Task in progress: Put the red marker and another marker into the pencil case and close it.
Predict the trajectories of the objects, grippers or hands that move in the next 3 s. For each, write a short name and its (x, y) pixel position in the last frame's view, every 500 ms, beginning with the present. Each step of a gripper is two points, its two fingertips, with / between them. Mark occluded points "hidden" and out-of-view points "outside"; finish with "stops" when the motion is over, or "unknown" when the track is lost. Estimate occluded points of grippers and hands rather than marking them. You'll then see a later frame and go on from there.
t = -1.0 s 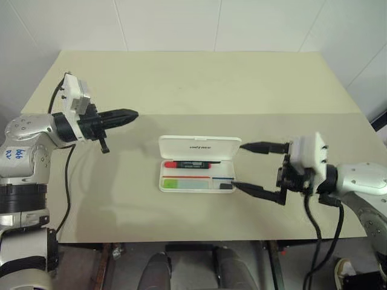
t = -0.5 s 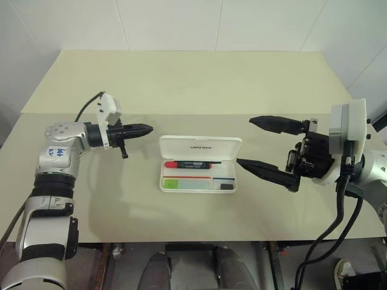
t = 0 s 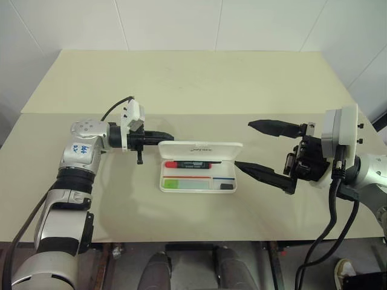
white pencil case: (199, 167) (198, 174) stops
left gripper: (174, 137)/(174, 140) (164, 156)/(163, 159) (178, 168)/(177, 170) (193, 179)/(192, 181) (200, 178)/(199, 180) (167, 160)/(166, 172) (163, 140)/(163, 169)
right gripper: (248, 124)/(234, 163) (244, 127)/(230, 165) (243, 128)/(229, 165) (242, 129)/(227, 165) (242, 128)/(226, 164) (245, 141)/(232, 175) (244, 146)/(235, 180)

